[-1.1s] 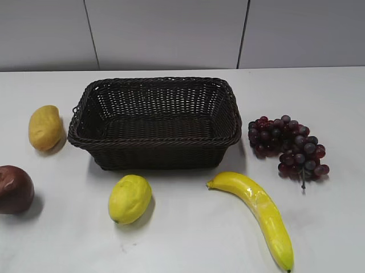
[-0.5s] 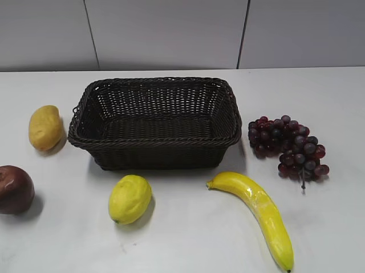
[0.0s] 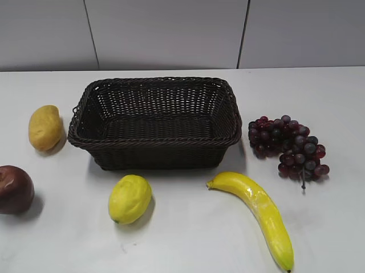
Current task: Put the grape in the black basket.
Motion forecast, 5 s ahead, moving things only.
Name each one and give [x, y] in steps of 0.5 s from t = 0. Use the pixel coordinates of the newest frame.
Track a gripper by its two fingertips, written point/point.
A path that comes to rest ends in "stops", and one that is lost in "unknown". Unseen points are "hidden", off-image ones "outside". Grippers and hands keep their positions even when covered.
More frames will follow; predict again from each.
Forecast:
bunch of dark red grapes: [290, 147] [290, 147] [290, 147] [290, 147] [291, 148] [293, 146] [308, 79] [259, 16] [195, 39] [168, 104] [155, 118]
robot's right gripper: outside outside [328, 111]/outside [294, 136]/[327, 134] [287, 154]/[315, 152] [293, 153]/[308, 152] [300, 96]/[316, 95] outside [179, 37]/[194, 33] [167, 106]/[179, 101] [162, 87]/[187, 74]

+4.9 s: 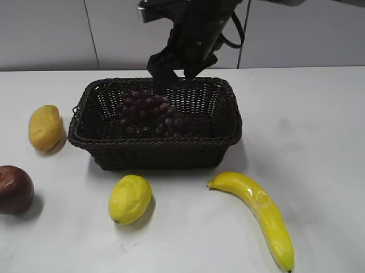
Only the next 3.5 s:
robot's right gripper: [159, 91]/[184, 79] [186, 33]/[215, 18] outside outside outside stops

